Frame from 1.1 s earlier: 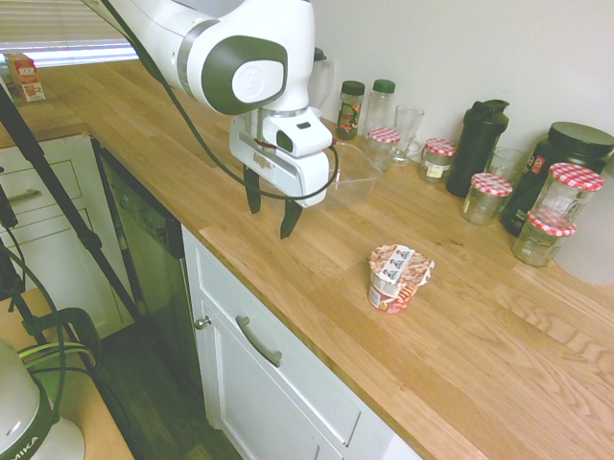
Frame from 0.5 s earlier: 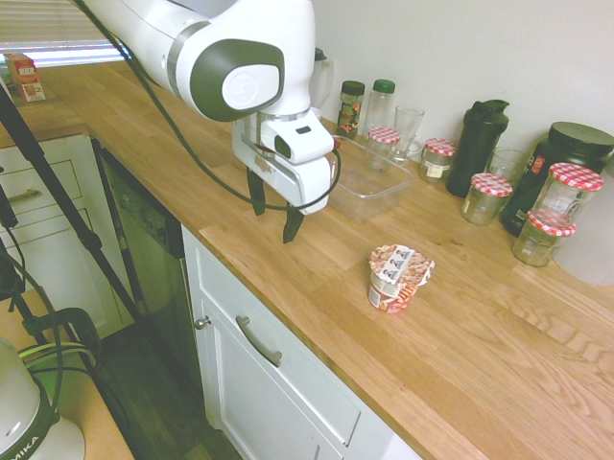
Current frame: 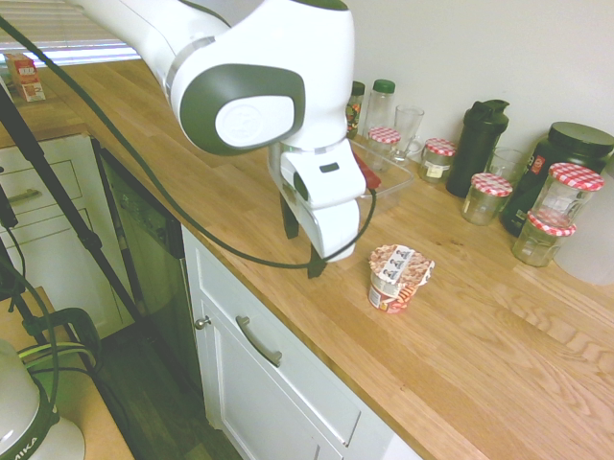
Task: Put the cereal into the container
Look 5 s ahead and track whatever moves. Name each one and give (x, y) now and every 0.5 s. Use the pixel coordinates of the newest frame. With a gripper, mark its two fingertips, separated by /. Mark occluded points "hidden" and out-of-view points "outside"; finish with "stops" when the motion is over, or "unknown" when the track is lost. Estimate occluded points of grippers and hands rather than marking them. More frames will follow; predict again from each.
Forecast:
red and white cereal cup: (397, 278) (400, 279) (402, 280) (408, 276) (414, 274) (409, 248) (399, 208) (389, 167) (378, 126) (352, 129) (351, 150)
gripper: (313, 272)/(292, 235) (338, 308)/(323, 266) (387, 302)/(370, 263) (408, 298)/(389, 262) (416, 295)/(395, 262) (418, 291)/(397, 259) (419, 273)/(403, 250) (398, 191)/(384, 175) (385, 130)/(371, 123) (355, 134)/(341, 128) (353, 154)/(340, 147)

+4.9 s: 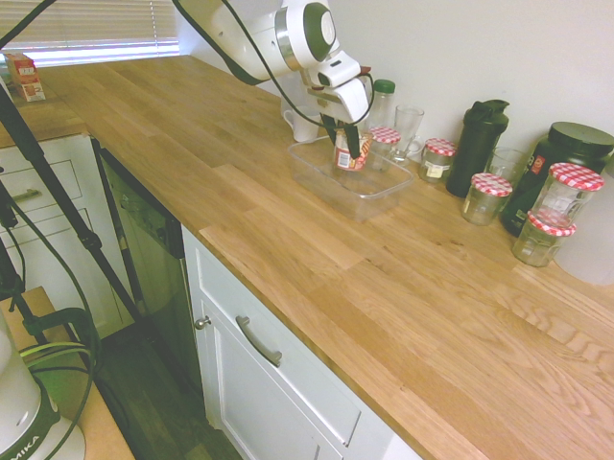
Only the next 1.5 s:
red and white cereal cup: (351, 149) (351, 156) (350, 162) (350, 167)
gripper: (355, 153)/(341, 146) (356, 169)/(341, 160) (357, 172)/(342, 162) (338, 183)/(320, 169)

